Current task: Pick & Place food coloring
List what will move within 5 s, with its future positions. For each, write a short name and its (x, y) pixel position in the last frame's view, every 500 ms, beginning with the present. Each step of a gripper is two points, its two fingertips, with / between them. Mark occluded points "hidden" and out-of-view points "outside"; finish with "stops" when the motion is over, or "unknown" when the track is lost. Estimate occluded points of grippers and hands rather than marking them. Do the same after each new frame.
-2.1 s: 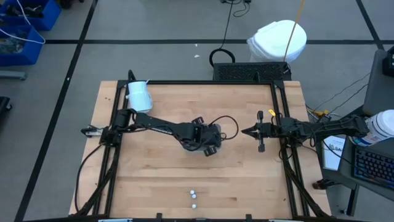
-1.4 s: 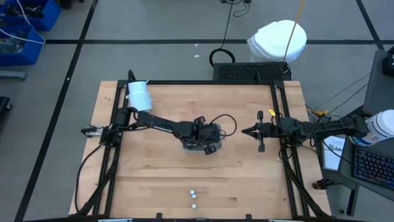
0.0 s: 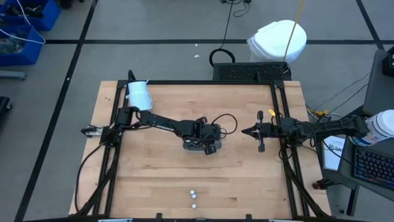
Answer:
robot's left gripper: (212, 133)/(213, 137) (216, 128)/(218, 137) (204, 153)/(205, 161) (198, 186)/(197, 190) (202, 190)/(198, 200) (203, 191)/(198, 200) (200, 189)/(194, 198) (194, 188)/(187, 196) stops

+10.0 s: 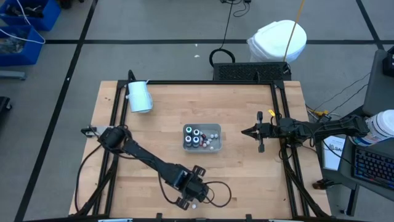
robot's left gripper: (199, 187)/(196, 194) (193, 187)/(189, 196) (191, 187)/(187, 195) (189, 185)/(185, 193) (188, 187)/(186, 191) (190, 187)/(189, 191) (212, 153)/(211, 156) (208, 130)/(208, 133) stops

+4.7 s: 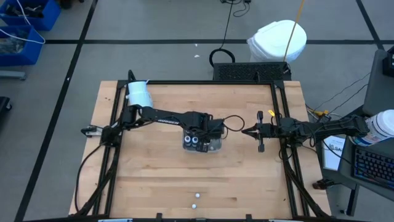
robot's left gripper: (208, 134)/(208, 137) (208, 133)/(207, 136) (208, 135)/(208, 138) (208, 135)/(208, 138) (211, 131)/(210, 138) (191, 135)/(189, 138) (171, 152)/(171, 153) (170, 139)/(170, 140) (171, 135)/(171, 137) stops
robot's right gripper: (242, 131)/(242, 131) (242, 131)/(242, 131) (242, 131)/(242, 131) (242, 130)/(242, 130) (242, 129)/(242, 129) (242, 130)/(242, 130) (241, 131)/(241, 131) (238, 131)/(238, 131) (212, 160)/(211, 160) (199, 203)/(195, 195) (200, 213)/(195, 206)

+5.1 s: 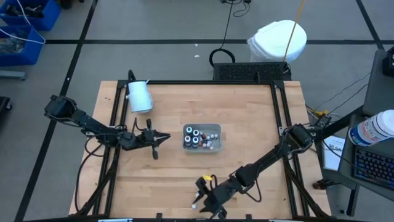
white-capped food coloring bottle: (198, 195) (198, 195) (198, 195) (198, 195) (198, 196) (199, 196) (199, 191) (206, 145) (210, 133) stops
robot's right gripper: (198, 212)/(193, 204) (195, 201)/(191, 193) (198, 200)/(195, 193) (198, 199)/(195, 194) (197, 199)/(195, 195) (197, 199)/(196, 196) (197, 193)/(196, 191) (205, 145)/(205, 143) (207, 130)/(208, 129) stops

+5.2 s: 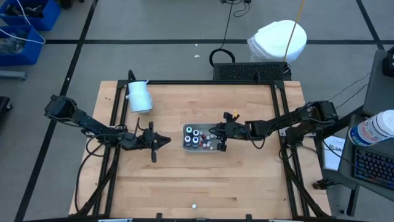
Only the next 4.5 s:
robot's left gripper: (172, 139)/(172, 141) (172, 139)/(172, 141) (172, 139)/(172, 141) (172, 139)/(172, 141) (172, 139)/(172, 141) (171, 140)/(171, 142) (182, 163)/(182, 164) (194, 213)/(193, 215) (198, 205)/(196, 217) (196, 201)/(194, 212)
robot's right gripper: (210, 131)/(210, 129) (210, 129)/(211, 127) (210, 129)/(211, 127) (210, 129)/(211, 126) (218, 137)/(218, 135) (232, 144)/(232, 144) (240, 150)/(240, 150) stops

